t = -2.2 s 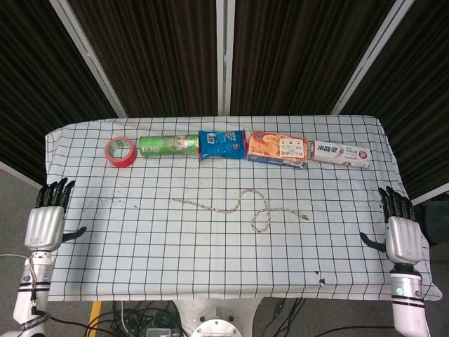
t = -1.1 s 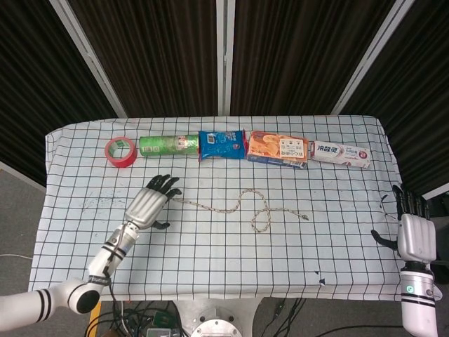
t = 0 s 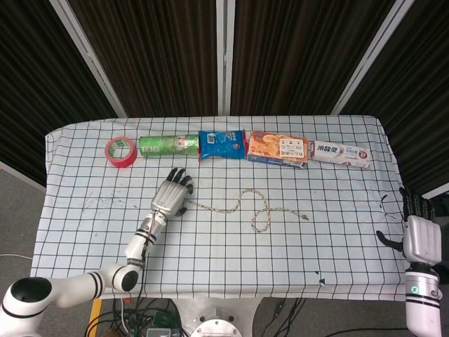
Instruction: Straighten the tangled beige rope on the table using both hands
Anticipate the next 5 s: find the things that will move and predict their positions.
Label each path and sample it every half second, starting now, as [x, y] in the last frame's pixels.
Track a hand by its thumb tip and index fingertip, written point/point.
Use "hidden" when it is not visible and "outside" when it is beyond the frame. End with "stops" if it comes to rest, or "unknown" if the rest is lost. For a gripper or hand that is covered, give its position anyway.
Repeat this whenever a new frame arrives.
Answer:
beige braided rope: [247, 209] [247, 209] [247, 209] [247, 209] [246, 209] [243, 208] [238, 208] stops
left robot hand: [186, 209]/[192, 192] [187, 205]/[190, 195] [188, 204]/[188, 199] [188, 203]/[187, 200] [186, 202]/[185, 200] [180, 203]/[178, 200] [168, 203]/[166, 200] [164, 204]/[162, 201] [163, 206]/[161, 203] stops
right robot hand: [377, 231]/[400, 187] [375, 231]/[397, 188] [374, 231]/[397, 189] [373, 231]/[396, 189] [372, 231]/[393, 189] [359, 230]/[375, 187] [335, 227]/[343, 183] [314, 221]/[320, 183] [295, 215]/[299, 183] [295, 218]/[296, 194] [294, 217]/[295, 203]

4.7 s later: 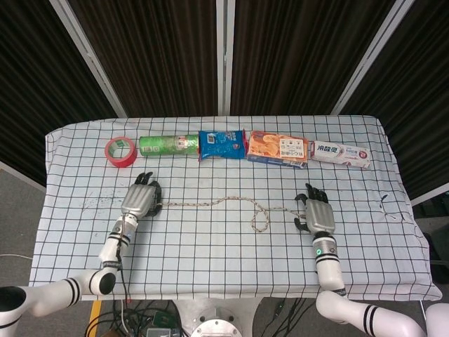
left robot hand: [161, 206]/[159, 203] [161, 206]/[159, 203] [161, 206]/[159, 203] [161, 206]/[159, 203] [161, 206]/[159, 203] [160, 206]/[158, 203] [159, 206]/[157, 203] [155, 206]/[153, 202] [146, 204]/[144, 201] [135, 206]/[133, 203] [127, 206]/[124, 203]
right robot hand: [295, 218]/[295, 199] [293, 216]/[294, 206] [292, 215]/[292, 208] [291, 215]/[291, 210] [291, 215]/[290, 211] [291, 213]/[291, 211] [292, 213]/[292, 210] [301, 212]/[301, 209] [313, 212]/[313, 210] [320, 212]/[320, 209] [325, 212]/[325, 209]

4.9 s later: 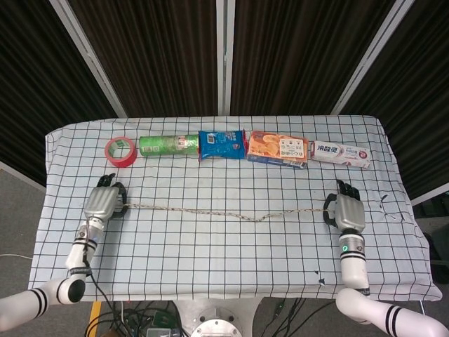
left robot hand: [127, 206]/[124, 204] [124, 205]/[121, 202] [124, 206]/[121, 203] [123, 207]/[121, 205] [123, 209]/[122, 202] [121, 210]/[122, 194] [119, 205]/[120, 184] [121, 199]/[121, 174] [122, 199]/[121, 172] [115, 200]/[110, 167] [98, 220]/[82, 180]
right robot hand: [325, 211]/[325, 209] [327, 214]/[326, 212] [325, 216]/[325, 213] [325, 216]/[324, 213] [325, 216]/[324, 213] [325, 216]/[325, 213] [325, 216]/[325, 213] [326, 217]/[326, 215] [327, 221]/[328, 208] [343, 218]/[356, 183] [363, 228]/[383, 188]

